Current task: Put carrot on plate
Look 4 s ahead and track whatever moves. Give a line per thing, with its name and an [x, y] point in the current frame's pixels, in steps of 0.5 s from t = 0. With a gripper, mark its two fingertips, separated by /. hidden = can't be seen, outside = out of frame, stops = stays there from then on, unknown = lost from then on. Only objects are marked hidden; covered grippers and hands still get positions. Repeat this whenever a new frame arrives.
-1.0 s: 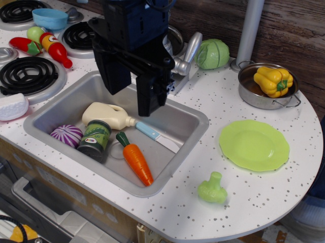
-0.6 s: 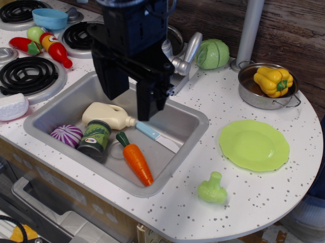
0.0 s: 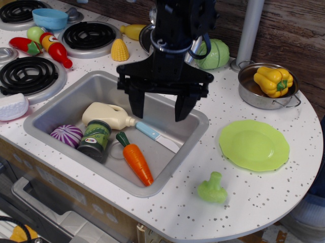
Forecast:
orange toy carrot: [136, 159] [136, 159] [136, 159] [135, 159] [134, 159] [128, 145] [119, 121] [148, 110] [204, 107]
black gripper: [138, 116]/[179, 120] [124, 131]/[154, 125] [118, 155]/[146, 144] [120, 161]/[146, 152] [123, 167]/[146, 159] [118, 152]/[141, 148] [108, 123]/[133, 126] [141, 108]/[162, 117] [202, 104]/[216, 118]

